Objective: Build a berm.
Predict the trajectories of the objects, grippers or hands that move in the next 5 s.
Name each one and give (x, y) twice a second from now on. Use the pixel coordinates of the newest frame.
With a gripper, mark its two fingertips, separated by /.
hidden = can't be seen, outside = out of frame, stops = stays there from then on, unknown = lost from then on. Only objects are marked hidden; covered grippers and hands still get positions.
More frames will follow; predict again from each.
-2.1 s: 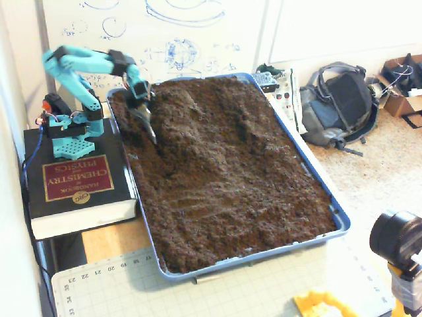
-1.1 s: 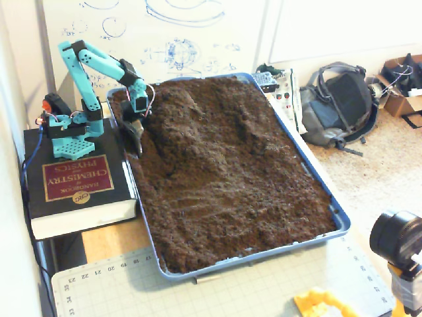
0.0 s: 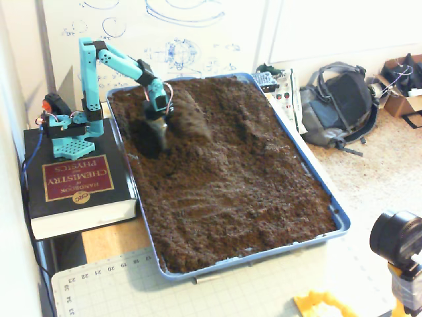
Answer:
metal scoop blade: (158, 130) (166, 122) (144, 106) (143, 115) (143, 124) (149, 114) (154, 105) (153, 97) (146, 122) (148, 153) (150, 160)
robot gripper: (157, 126)/(164, 124) (163, 118)/(169, 116) (141, 100)/(148, 98) (142, 108)/(149, 108) (143, 117)/(150, 118) (148, 108)/(154, 108) (152, 99)/(159, 98) (150, 91)/(157, 90) (144, 115)/(151, 113) (145, 146)/(153, 144) (148, 153)/(155, 151)

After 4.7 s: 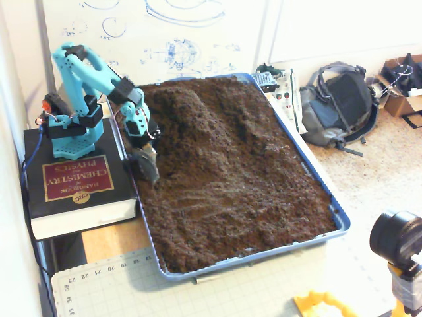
metal scoop blade: (146, 163) (152, 158) (158, 153) (163, 146) (165, 144) (170, 137) (176, 123) (181, 102) (175, 91) (157, 101) (143, 115)
robot gripper: (144, 156)/(152, 153) (150, 152)/(157, 149) (155, 148)/(162, 144) (160, 142)/(166, 138) (162, 139)/(168, 136) (167, 132)/(173, 129) (174, 119)/(180, 115) (179, 99)/(184, 96) (173, 90)/(176, 87) (154, 99)/(158, 97) (139, 113)/(143, 110)

